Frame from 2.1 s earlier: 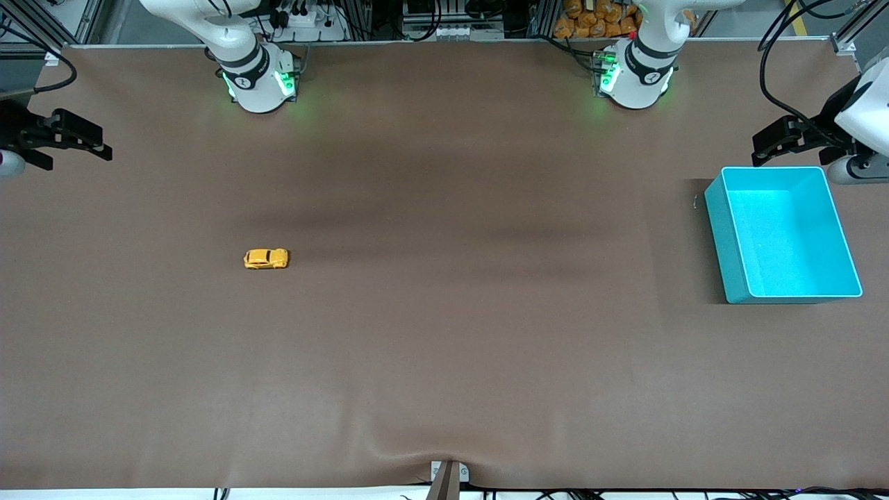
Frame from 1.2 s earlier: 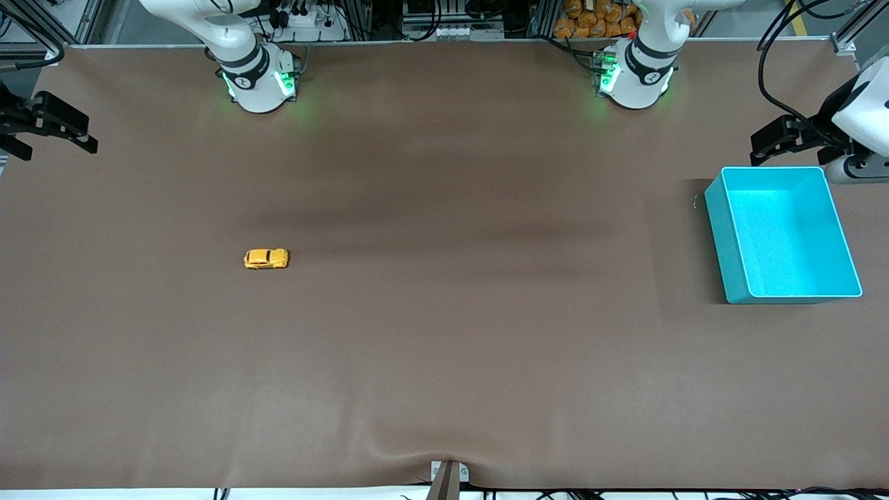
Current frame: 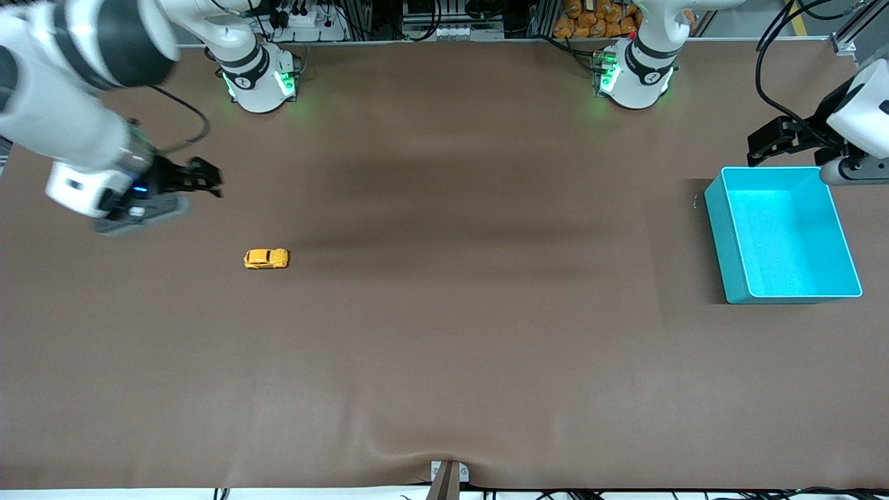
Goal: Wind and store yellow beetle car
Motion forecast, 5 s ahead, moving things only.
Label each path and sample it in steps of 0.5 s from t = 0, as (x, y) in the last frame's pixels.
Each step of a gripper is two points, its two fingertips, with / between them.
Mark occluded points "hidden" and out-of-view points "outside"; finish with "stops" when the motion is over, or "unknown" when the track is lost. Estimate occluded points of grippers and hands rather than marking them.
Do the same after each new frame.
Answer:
yellow beetle toy car: (267, 258) (267, 258) (267, 258) (267, 258) (267, 258) (267, 258) (267, 259) (266, 260) (261, 260) (249, 261) (235, 262)
robot's right gripper: (168, 209)/(216, 193) (219, 235)/(255, 209) (244, 253)/(265, 219) (255, 266)/(265, 230) (260, 274)/(266, 242) (261, 273)/(265, 247) (264, 268)/(266, 251) (264, 267)/(266, 252) (259, 268)/(261, 252) (245, 269)/(247, 253) (232, 269)/(234, 254)

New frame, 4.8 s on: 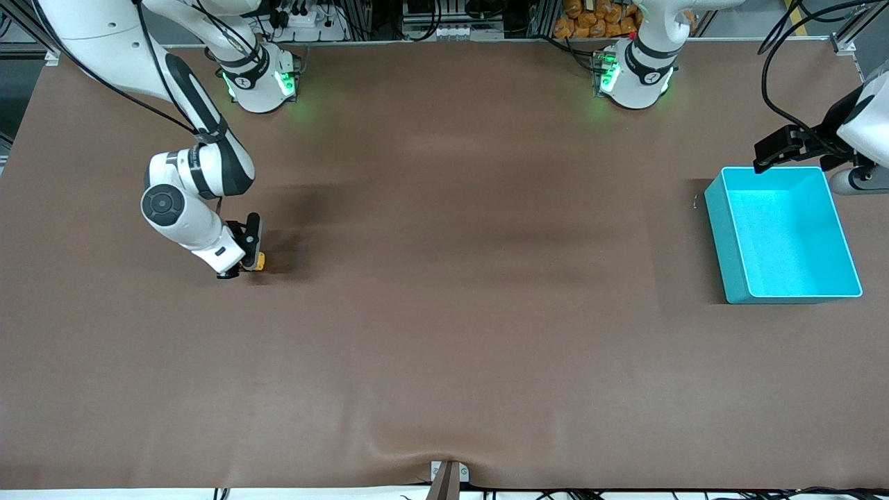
yellow beetle toy car: (243, 261) (226, 262) (212, 262) (198, 262) (193, 262) (242, 262) (390, 257) (597, 245) (681, 235) stops
robot's left gripper: (759, 168)/(819, 165) (758, 168)/(819, 166) (757, 169)/(818, 167) (759, 171)/(820, 168) (759, 171)/(819, 168) (759, 172)/(819, 169) (759, 172)/(819, 169) (758, 173)/(818, 170) (749, 180)/(805, 173) (706, 223)/(750, 204) (690, 251)/(713, 219)
robot's right gripper: (241, 269)/(243, 253) (222, 270)/(224, 254) (210, 271)/(212, 255) (195, 271)/(197, 255) (189, 271)/(191, 253) (185, 275)/(188, 249) (169, 274)/(173, 247) (141, 276)/(147, 247) (114, 274)/(126, 243) (60, 273)/(91, 234) (68, 255)/(110, 226)

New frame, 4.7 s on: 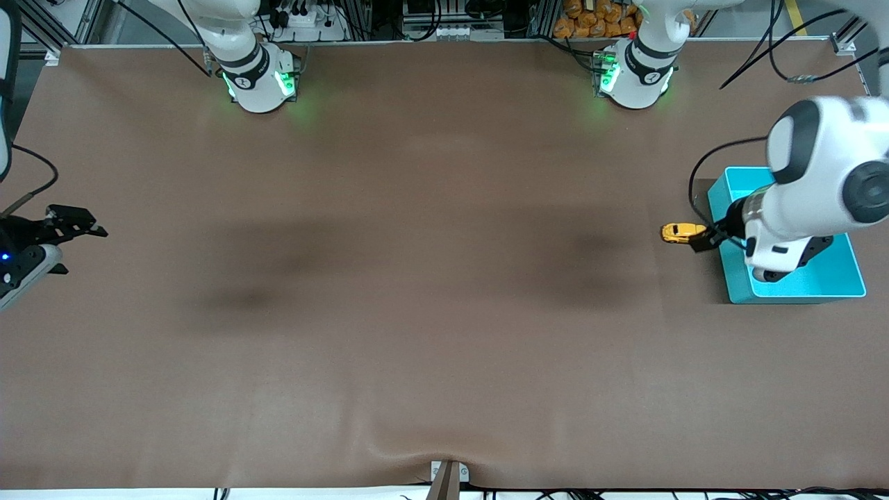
yellow beetle toy car: (685, 233) (685, 233) (685, 233) (685, 233) (685, 233) (684, 233) (686, 235) (696, 237) (741, 230) (782, 226) (797, 233)
robot's left gripper: (695, 239)/(731, 214) (696, 251)/(713, 217) (692, 253)/(699, 218) (683, 252)/(688, 218) (681, 249)/(685, 216) (682, 245)/(684, 221) (680, 244)/(682, 227) (697, 246)/(699, 228) (736, 239)/(749, 222) (771, 228)/(792, 220) (794, 233)/(815, 227)
robot's right gripper: (66, 268)/(102, 234) (70, 242)/(116, 219) (42, 223)/(97, 212) (31, 203)/(89, 195) (40, 179)/(98, 172) (54, 169)/(114, 160) (56, 175)/(114, 166) (49, 174)/(106, 164) (56, 177)/(113, 166) stops

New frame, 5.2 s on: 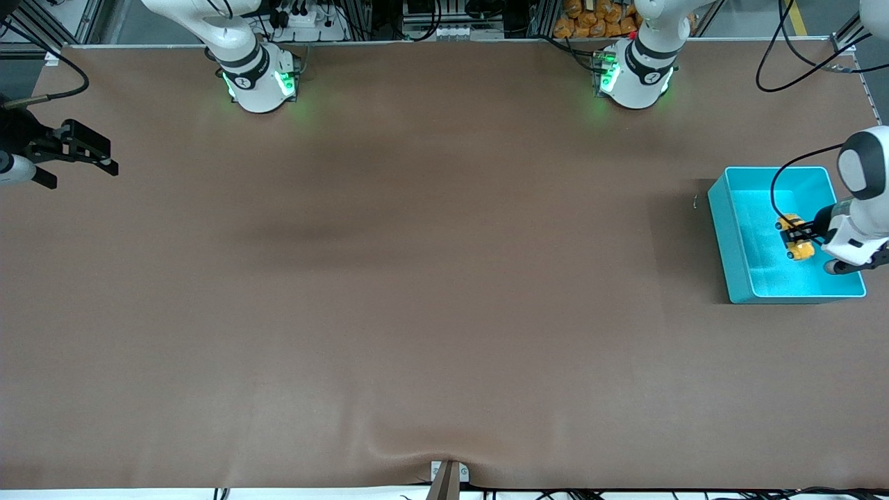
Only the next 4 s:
yellow beetle toy car: (796, 237) (781, 243) (772, 245) stops
robot's left gripper: (784, 237)/(804, 232) (771, 241)/(790, 236) (761, 245)/(779, 240) (760, 245)/(779, 241) (759, 253)/(795, 241) (798, 252)/(839, 238) (829, 227)/(882, 214) (804, 170)/(864, 165) (733, 145)/(794, 149)

